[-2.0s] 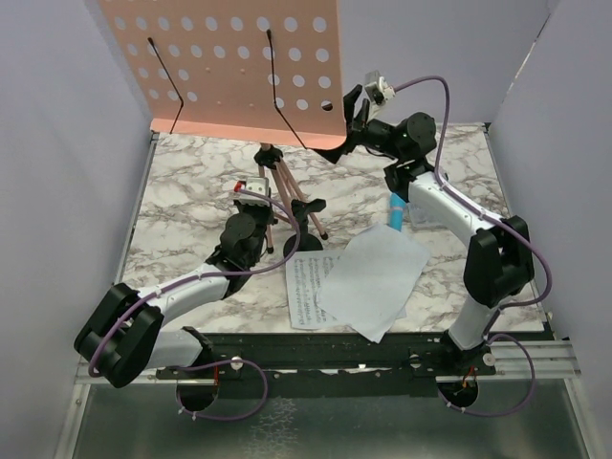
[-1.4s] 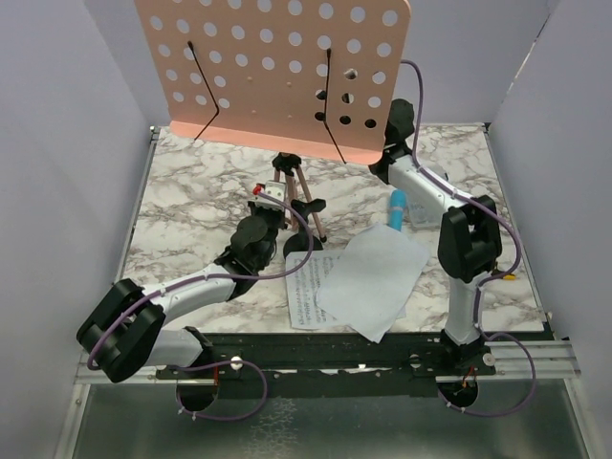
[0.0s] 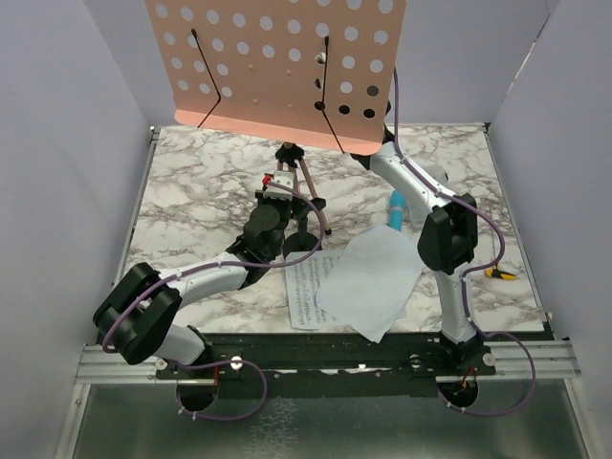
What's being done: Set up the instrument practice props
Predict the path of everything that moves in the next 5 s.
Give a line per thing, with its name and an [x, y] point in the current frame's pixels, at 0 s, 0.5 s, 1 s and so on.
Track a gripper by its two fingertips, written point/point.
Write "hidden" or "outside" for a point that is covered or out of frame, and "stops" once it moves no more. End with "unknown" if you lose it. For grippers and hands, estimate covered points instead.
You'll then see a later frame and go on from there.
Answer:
robot's left gripper: [277, 184]/[279, 184] [272, 185]/[274, 186] [263, 185]/[265, 186] stops
robot's right gripper: [266, 126]/[265, 113] [262, 112]/[263, 97] [261, 108]/[263, 94] [258, 106]/[259, 91] [258, 106]/[260, 92] [258, 104]/[261, 90] [256, 99]/[260, 86] [258, 98]/[261, 86] [262, 105]/[266, 92] [280, 116]/[288, 94] [300, 143]/[314, 127]

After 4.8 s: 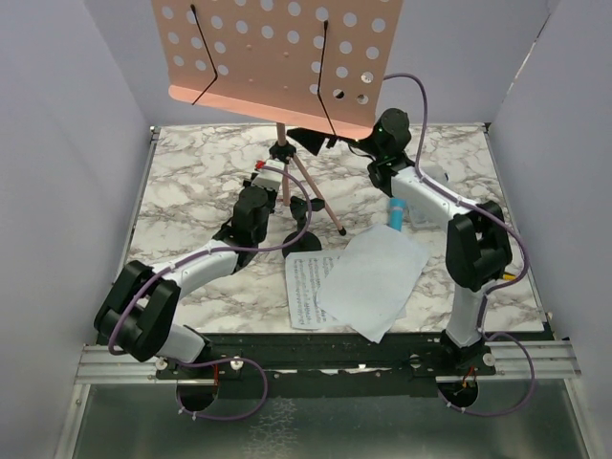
robot's left gripper: [259, 186]/[261, 186] [243, 210]/[266, 216] [236, 211]/[269, 214] [243, 234]/[274, 231] [244, 229]/[272, 223] [246, 214]/[273, 211] [244, 205]/[271, 205] [245, 207]/[271, 206] [245, 208]/[271, 207] [242, 210]/[269, 209] [240, 215]/[266, 213]
robot's right gripper: [288, 131]/[300, 112] [317, 158]/[332, 145] [335, 183]/[353, 170] [361, 208]/[383, 196] [376, 184]/[399, 172] [367, 124]/[394, 120] [365, 108]/[391, 105] [364, 94]/[392, 93] [364, 91]/[393, 89] [376, 105]/[408, 102] [377, 150]/[407, 145]

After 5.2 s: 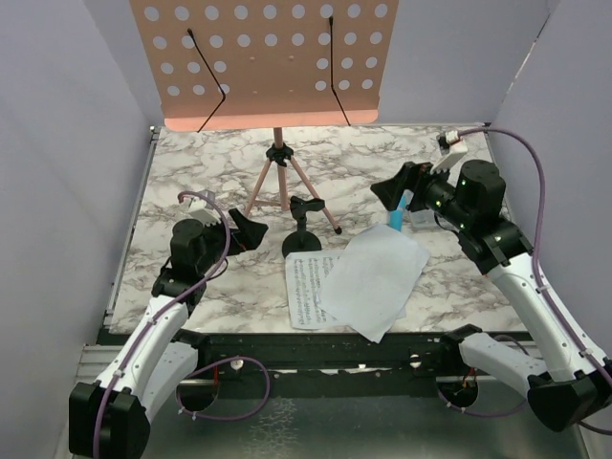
printed sheet music page: [344, 288] [344, 288] [344, 288] [344, 288] [344, 288] [340, 284] [322, 260] [309, 251] [310, 251] [309, 253] [308, 257]
robot's left gripper: [241, 229]/[266, 225] [256, 257]/[275, 249] [277, 276]/[293, 271] [283, 270]/[298, 267] [292, 270]/[300, 268] [300, 264]/[300, 264] [299, 235]/[299, 235] [292, 230]/[292, 230] [296, 226]/[296, 226] [301, 234]/[301, 234] [301, 236]/[301, 236]
robot's right gripper: [373, 184]/[401, 180] [360, 242]/[384, 241] [355, 246]/[376, 246] [355, 246]/[376, 246] [355, 245]/[375, 243] [354, 244]/[374, 240] [356, 247]/[372, 236] [358, 250]/[371, 232] [362, 241]/[372, 214] [348, 234]/[352, 210] [327, 260]/[326, 239]

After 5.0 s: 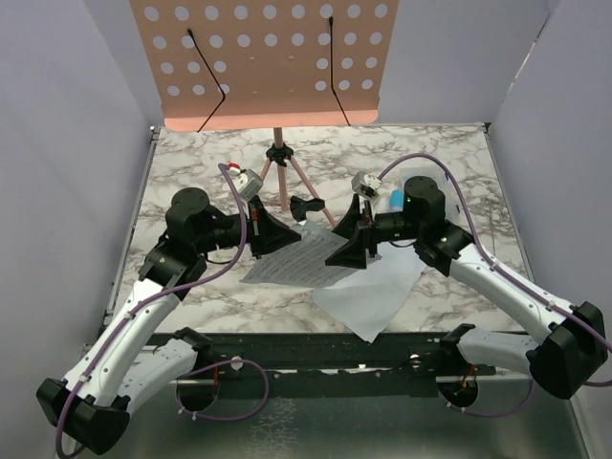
printed sheet music page: [308, 257] [312, 266] [323, 253] [324, 248] [325, 249] [325, 246] [329, 240] [332, 232] stops
robot's left gripper: [302, 236]/[302, 236] [292, 223]/[298, 235] [267, 208]/[286, 224] [251, 223]/[274, 227] [270, 242]/[286, 246] [285, 240]/[291, 251] [287, 242]/[290, 253] [295, 244]/[297, 255] [313, 246]/[312, 254] [316, 245]/[316, 246] [314, 242]/[314, 242]
robot's right gripper: [326, 260]/[326, 240] [324, 248]/[324, 248] [335, 239]/[335, 239] [340, 233]/[340, 233] [342, 236]/[342, 236] [350, 234]/[350, 234] [351, 228]/[351, 227] [363, 220]/[363, 220] [363, 218]/[363, 218] [363, 219]/[363, 218] [360, 222]/[359, 213]

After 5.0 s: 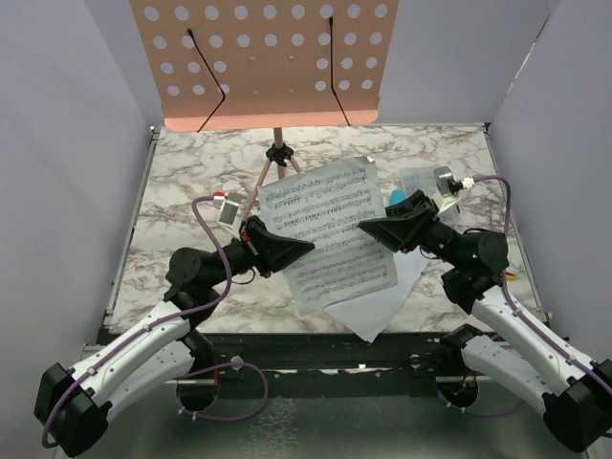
printed sheet music page: [330, 234] [317, 227] [299, 207] [290, 179] [275, 148] [257, 115] [263, 98] [261, 92] [262, 88] [259, 78] [267, 71]
robot's left gripper: [314, 243]/[314, 243] [302, 232]/[302, 232] [288, 213]/[288, 213] [284, 187]/[284, 187] [268, 162]/[268, 162] [253, 134]/[253, 134] [257, 117]/[257, 117] [255, 110]/[255, 110] [256, 102]/[256, 102] [255, 92]/[255, 92] [256, 85]/[256, 85]
robot's right gripper: [361, 221]/[359, 214] [363, 214]/[372, 192] [367, 197]/[385, 170] [359, 157]/[380, 134] [352, 121]/[371, 104] [337, 96]/[351, 84] [331, 86]/[343, 77] [325, 83]/[335, 78] [324, 78]/[329, 76] stops

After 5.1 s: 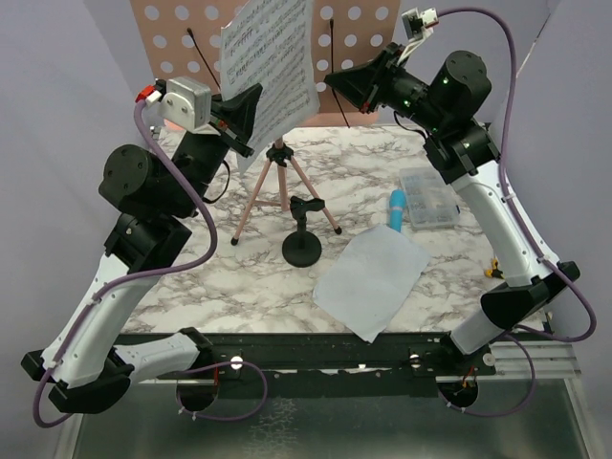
printed sheet music page: [270, 70] [285, 64] [299, 64] [318, 62] [333, 60] [334, 60] [332, 59] [328, 56] stops
robot's left gripper: [259, 83]/[259, 83] [267, 78]/[267, 78] [279, 67]/[279, 67] [301, 61]/[301, 61] [300, 55]/[312, 62] [278, 67]/[297, 76] [275, 73]/[287, 78] [268, 74]/[288, 83] [253, 77]/[290, 94] [243, 90]/[290, 112] [232, 146]/[272, 166]
robot's right gripper: [325, 78]/[325, 77] [326, 84]/[327, 84] [328, 89]/[329, 88] [329, 91]/[329, 90] [329, 91]/[329, 91] [329, 92]/[329, 91] [329, 91]/[329, 91] [328, 92]/[334, 85] [334, 95]/[342, 82] [331, 106]/[344, 86] [344, 146]/[362, 125]

